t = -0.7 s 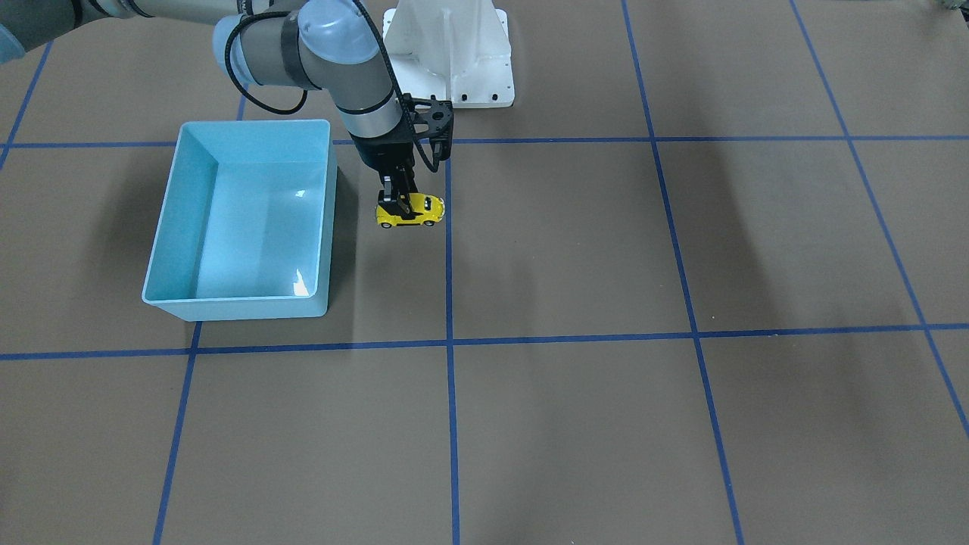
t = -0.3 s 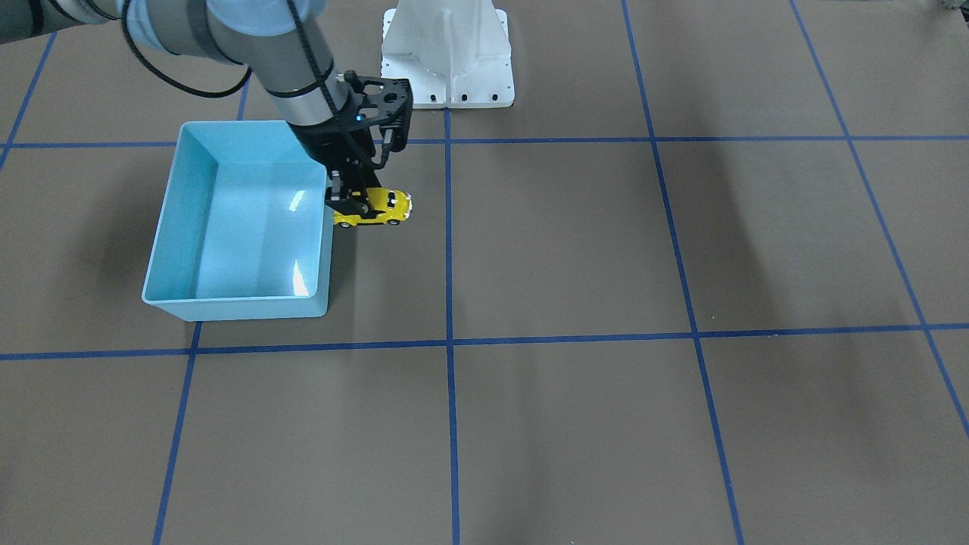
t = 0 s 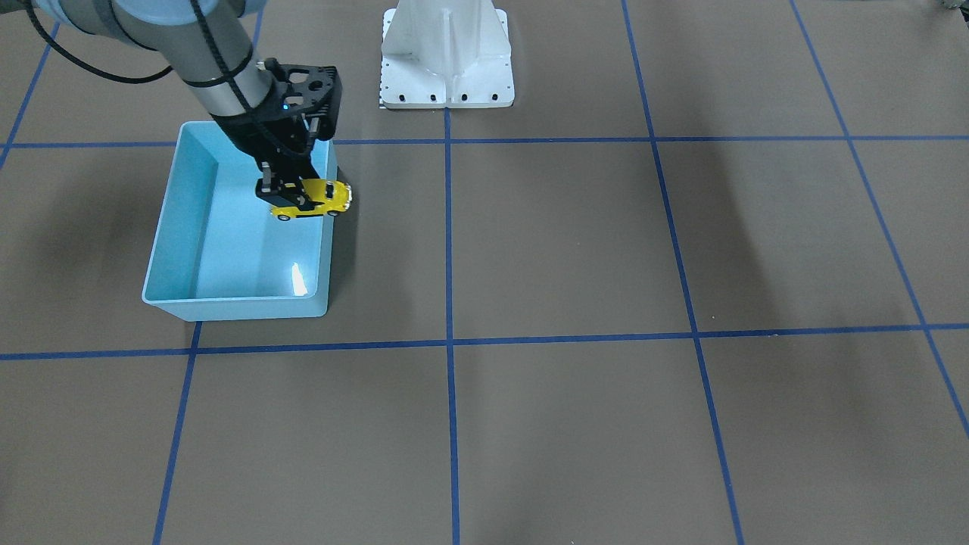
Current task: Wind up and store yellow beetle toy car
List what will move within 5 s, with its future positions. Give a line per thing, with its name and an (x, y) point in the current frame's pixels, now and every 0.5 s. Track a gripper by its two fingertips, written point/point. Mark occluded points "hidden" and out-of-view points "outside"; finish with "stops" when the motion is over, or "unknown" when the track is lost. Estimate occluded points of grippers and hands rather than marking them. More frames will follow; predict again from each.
yellow beetle toy car: (312, 200) (293, 208) (273, 216) (259, 224) (265, 229) stops
robot's right gripper: (314, 179)/(310, 203) (250, 171)/(246, 194) (259, 205)/(257, 227) (256, 204)/(253, 227) (261, 182)/(255, 228) (216, 156)/(179, 207) outside outside outside outside outside

